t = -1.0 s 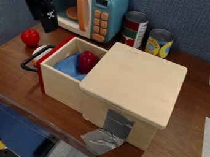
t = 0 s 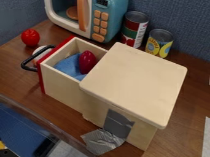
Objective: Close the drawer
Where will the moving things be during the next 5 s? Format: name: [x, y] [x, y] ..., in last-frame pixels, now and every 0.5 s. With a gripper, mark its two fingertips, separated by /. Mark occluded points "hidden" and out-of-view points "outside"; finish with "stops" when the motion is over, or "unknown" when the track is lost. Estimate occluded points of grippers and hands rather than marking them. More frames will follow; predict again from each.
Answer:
wooden drawer with red front: [75, 70] [75, 70] [75, 70] [75, 70] [77, 72] [81, 76] [89, 79] [96, 82] [101, 85] [111, 89] [117, 92]
dark red toy fruit: [88, 62] [88, 62] [88, 62] [88, 62] [89, 63] [93, 66] [101, 68] hidden hidden hidden hidden
blue cloth: [74, 68] [74, 68] [74, 68] [74, 68] [76, 69] [80, 72] [87, 75] [94, 78] [99, 80] hidden hidden
black robot gripper: outside [5, 30]/[0, 43] [19, 46]/[6, 59] [24, 56]/[11, 71] [29, 64]/[16, 79] [32, 71]/[18, 88] [36, 80]/[22, 97] [43, 81]/[29, 98] [51, 77]/[38, 93] [60, 80]/[46, 96] [55, 73]/[41, 91]

